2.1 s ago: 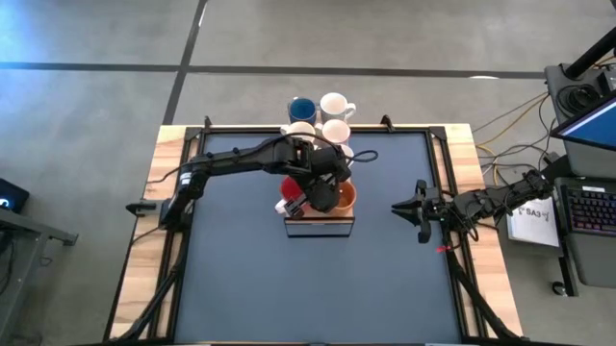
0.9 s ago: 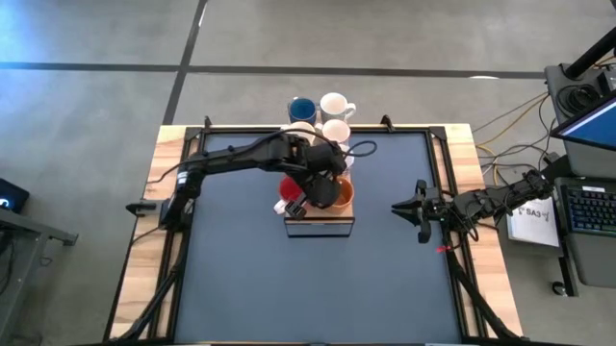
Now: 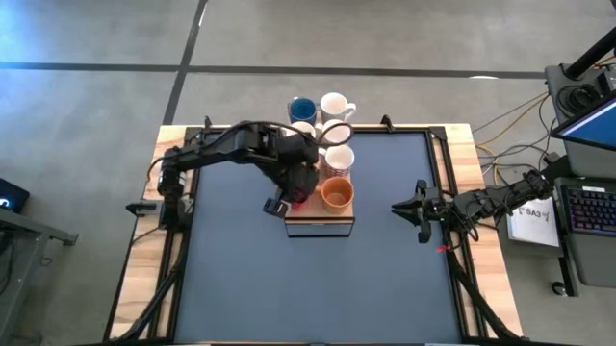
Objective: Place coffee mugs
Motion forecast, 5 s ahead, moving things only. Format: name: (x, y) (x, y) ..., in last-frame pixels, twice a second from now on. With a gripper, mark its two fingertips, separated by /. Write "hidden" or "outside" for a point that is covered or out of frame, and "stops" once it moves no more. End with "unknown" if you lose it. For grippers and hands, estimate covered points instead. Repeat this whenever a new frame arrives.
robot's left gripper: (308, 191)/(305, 198) (299, 194)/(297, 202) (297, 201)/(296, 208) (298, 203)/(297, 208) (297, 203)/(297, 208) (297, 204)/(297, 207) (297, 207)/(297, 208) (298, 209)/(298, 210) (301, 208)/(300, 210) (298, 204)/(297, 209) (278, 192)/(278, 198)

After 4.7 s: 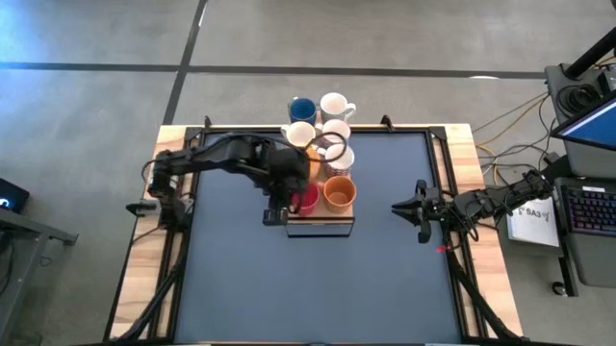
robot's left gripper: (293, 199)/(293, 204) (265, 200)/(265, 206) (251, 206)/(251, 210) (254, 204)/(255, 209) (254, 207)/(255, 211) (254, 207)/(254, 211) (248, 200)/(248, 204) (236, 191)/(236, 195) stops

